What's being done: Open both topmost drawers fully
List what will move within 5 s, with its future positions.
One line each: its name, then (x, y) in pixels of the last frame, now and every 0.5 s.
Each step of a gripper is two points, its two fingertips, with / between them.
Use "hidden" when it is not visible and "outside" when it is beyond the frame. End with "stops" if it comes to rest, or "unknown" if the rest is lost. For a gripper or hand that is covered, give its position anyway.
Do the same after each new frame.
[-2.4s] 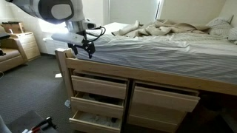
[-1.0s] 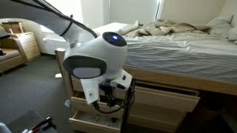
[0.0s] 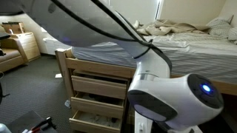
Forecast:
gripper: outside/(151, 118) outside/(167, 117) (170, 121)/(166, 104) (167, 103)/(165, 90) (156, 95)/(153, 82) (148, 95)/(144, 83) (142, 100)/(140, 89) (145, 94)/(142, 85) (145, 97)/(143, 88) (143, 98)/(142, 90) (151, 92)/(149, 83)

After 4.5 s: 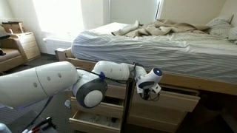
wide wooden drawer with red clothes: (165, 98) (165, 98) (165, 98) (165, 98) (165, 98) (165, 98) (165, 98) (165, 98) (165, 98) (167, 100) (167, 102)
gripper: (144, 98)/(143, 89) (150, 92)/(149, 83) (146, 91)/(145, 82) (142, 98)/(142, 89) (146, 97)/(145, 88) (146, 97)/(145, 88) (143, 94)/(143, 86) (139, 94)/(139, 86) (135, 95)/(135, 87) (132, 100)/(133, 93) (131, 102)/(133, 97)

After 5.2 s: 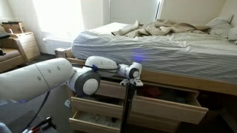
gripper: (130, 103)/(131, 99) (131, 112)/(130, 108) (137, 111)/(136, 108) (149, 101)/(149, 95) (145, 107)/(146, 100) (144, 107)/(144, 101) (138, 107)/(136, 103) (138, 107)/(137, 103) (136, 108)/(136, 103) (136, 107)/(136, 102) (142, 97)/(141, 92)

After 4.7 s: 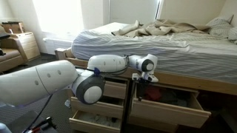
gripper: (139, 101)/(139, 97) (141, 100)/(141, 95) (138, 106)/(139, 101) (133, 107)/(134, 102) (123, 108)/(122, 105) (123, 107)/(121, 105) (128, 97)/(127, 94) (126, 89)/(123, 85) (124, 89)/(120, 85) (120, 87)/(114, 83) (118, 87)/(114, 82)

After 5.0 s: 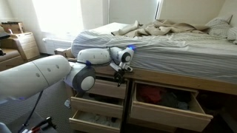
gripper: (118, 87)/(114, 82) (118, 87)/(115, 82) (117, 87)/(114, 83) (113, 87)/(109, 83) (111, 86)/(107, 83) (113, 87)/(113, 83) (114, 87)/(114, 84) (115, 87)/(115, 84) (113, 87)/(114, 84) stops

